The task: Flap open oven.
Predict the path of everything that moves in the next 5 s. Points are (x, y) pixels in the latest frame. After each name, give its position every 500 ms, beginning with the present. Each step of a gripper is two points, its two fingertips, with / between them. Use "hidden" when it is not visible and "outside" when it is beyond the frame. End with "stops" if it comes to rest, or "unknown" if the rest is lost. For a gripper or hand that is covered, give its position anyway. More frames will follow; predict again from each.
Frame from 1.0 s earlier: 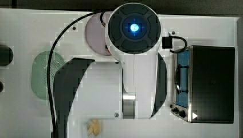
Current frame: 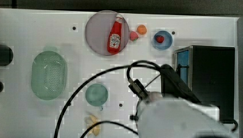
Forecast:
oven door with blue panel: (182, 79) (182, 79) (182, 79) (182, 79) (182, 79) (182, 79) (182, 79) (182, 79) (180, 79) (170, 79) (163, 78)
gripper: (151, 104)/(142, 92) (146, 103)/(140, 95) (162, 88)/(155, 84) (177, 88)/(169, 85) (187, 85)/(180, 83) (192, 85)/(185, 83) (188, 85)/(182, 83) (188, 84)/(181, 83) (182, 81)/(176, 81) (166, 79)/(161, 79) (151, 78)/(147, 79)

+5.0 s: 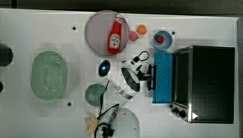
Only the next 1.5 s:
gripper: (150, 79)/(146, 79) (147, 81)/(143, 81) (147, 79)/(143, 79) (137, 66)/(132, 63)

